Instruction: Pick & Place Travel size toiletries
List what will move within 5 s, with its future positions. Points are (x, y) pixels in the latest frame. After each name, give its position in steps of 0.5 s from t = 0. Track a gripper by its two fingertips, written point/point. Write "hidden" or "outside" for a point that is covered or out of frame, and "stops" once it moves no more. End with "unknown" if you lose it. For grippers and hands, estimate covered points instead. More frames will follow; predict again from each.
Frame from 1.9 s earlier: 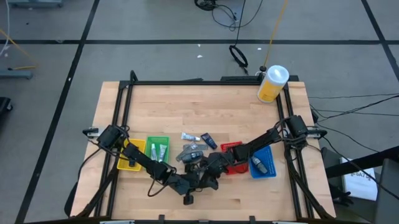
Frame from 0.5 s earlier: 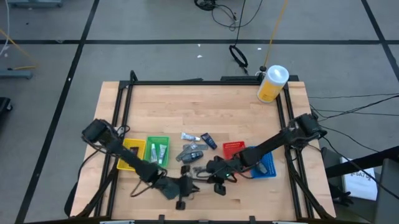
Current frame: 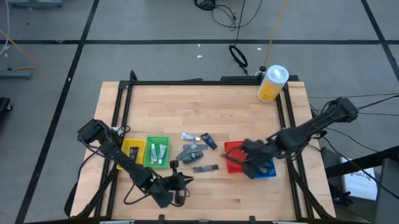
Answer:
dark navy tube: (209, 141) (209, 141) (209, 141) (209, 141) (209, 141) (209, 141) hidden hidden (196, 141) (195, 139) (193, 136)
robot's left gripper: (194, 178)/(195, 179) (192, 172)/(192, 173) (187, 170)/(188, 171) (187, 171)/(187, 172) (189, 161)/(190, 162) (187, 147)/(188, 148) (182, 135)/(183, 136) (182, 136)/(182, 137) (168, 128)/(169, 129) (183, 132)/(187, 136) (191, 131)/(196, 138)
robot's right gripper: (243, 165)/(243, 165) (242, 165)/(243, 164) (234, 163)/(235, 162) (231, 160)/(236, 158) (216, 162)/(218, 156) (204, 157)/(206, 149) (203, 144)/(207, 135) (207, 145)/(209, 138) (201, 138)/(201, 137) (198, 135)/(198, 134) (197, 134)/(197, 133)

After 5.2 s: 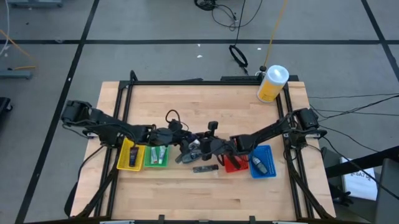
dark navy tube: (193, 137) (193, 138) (185, 141) hidden hidden (130, 156) stops
flat gray packet: (186, 152) (186, 152) (186, 152) (186, 152) (186, 152) (186, 152) (186, 152) (186, 152) (190, 141) stops
robot's left gripper: (193, 133)/(197, 138) (195, 136)/(196, 136) (184, 140)/(184, 140) (130, 154)/(131, 155) (133, 160)/(133, 160) (129, 153)/(132, 158) (158, 138)/(161, 147) (184, 128)/(188, 137) (183, 129)/(187, 137) (188, 127)/(193, 134) (195, 133)/(198, 137)
robot's right gripper: (195, 135)/(196, 133) (195, 139)/(195, 135) (198, 152)/(200, 138) (194, 149)/(195, 135) (194, 149)/(195, 136) (194, 150)/(195, 136) (193, 146)/(196, 134) (191, 142)/(192, 136) (194, 138)/(195, 136) stops

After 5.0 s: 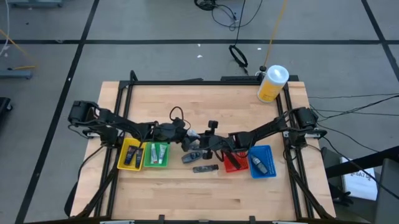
white toothpaste tube: (193, 134) (189, 135) (171, 144) (159, 152) (159, 154) stops
small gray bottle: (192, 157) (192, 157) (192, 157) (192, 157) (192, 157) (192, 157) (192, 157) (193, 156) (220, 149) hidden hidden
robot's left gripper: (195, 133)/(198, 137) (197, 136)/(197, 136) (173, 144)/(173, 145) (155, 156)/(156, 157) (155, 148)/(159, 153) (168, 128)/(171, 134) (183, 134)/(185, 138) stops
robot's right gripper: (196, 136)/(196, 134) (198, 138)/(199, 133) (200, 141)/(202, 131) (201, 140)/(203, 130) (202, 141)/(204, 131) (200, 155)/(200, 145) (191, 164)/(189, 152) (190, 161)/(188, 153) (219, 153)/(220, 145) (263, 161)/(270, 157) (259, 158)/(267, 153)

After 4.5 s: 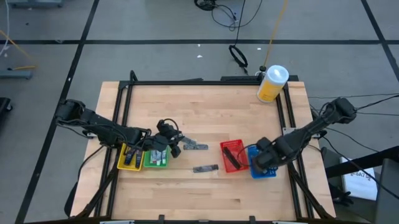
robot's left gripper: (183, 132)/(186, 136) (183, 132)/(186, 136) (183, 132)/(186, 136) (183, 132)/(186, 136) (183, 132)/(186, 136) (183, 132)/(186, 136) (186, 137)/(188, 141) (199, 168)/(199, 174) (199, 171)/(199, 176) (198, 169)/(199, 174) (201, 165)/(200, 175)
robot's right gripper: (263, 161)/(270, 157) (259, 158)/(267, 153) (251, 154)/(258, 150) (242, 164)/(245, 159) (253, 150)/(255, 148) (239, 163)/(239, 163) (220, 155)/(220, 152) (212, 174)/(211, 165) (206, 155)/(208, 148) (215, 148)/(218, 143) (210, 158)/(211, 152)

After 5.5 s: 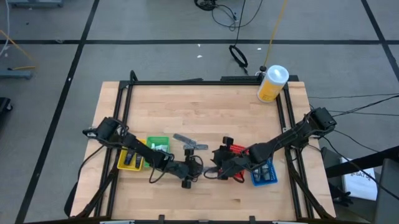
flat gray packet: (205, 169) (206, 164) (199, 157) (203, 156) (206, 156) hidden hidden hidden hidden hidden (233, 162)
robot's left gripper: (201, 166)/(200, 172) (198, 167)/(198, 167) (195, 162)/(195, 162) (203, 158)/(203, 158) (204, 158)/(204, 158) (204, 151)/(205, 158) (196, 140)/(199, 147) (195, 142)/(196, 147) (191, 140)/(193, 144) (191, 136)/(189, 145) (189, 137)/(187, 144)
robot's right gripper: (210, 159)/(211, 152) (210, 159)/(211, 153) (213, 163)/(214, 156) (216, 166)/(214, 159) (212, 157)/(210, 150) (221, 157)/(221, 156) (243, 163)/(243, 163) (231, 165)/(234, 161) (214, 157)/(216, 148) (212, 159)/(211, 151) (212, 160)/(212, 152)

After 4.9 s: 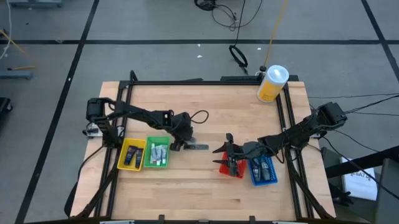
flat gray packet: (185, 139) hidden hidden (195, 123) (207, 130) (210, 130) (212, 129) hidden hidden (239, 160) (237, 161)
robot's left gripper: (190, 135)/(187, 144) (189, 136)/(189, 138) (190, 121)/(190, 123) (190, 116)/(191, 118) (207, 126)/(207, 126) (205, 133)/(205, 133) (207, 133)/(207, 133) (205, 135)/(205, 136) (200, 130)/(200, 130) stops
robot's right gripper: (212, 160)/(212, 152) (212, 160)/(212, 153) (213, 160)/(212, 152) (210, 138)/(212, 132) (217, 127)/(219, 123) (210, 130)/(213, 125) (211, 135)/(213, 131) (217, 126)/(217, 126) (230, 131)/(230, 131) (233, 155)/(234, 155) (230, 158)/(235, 157)

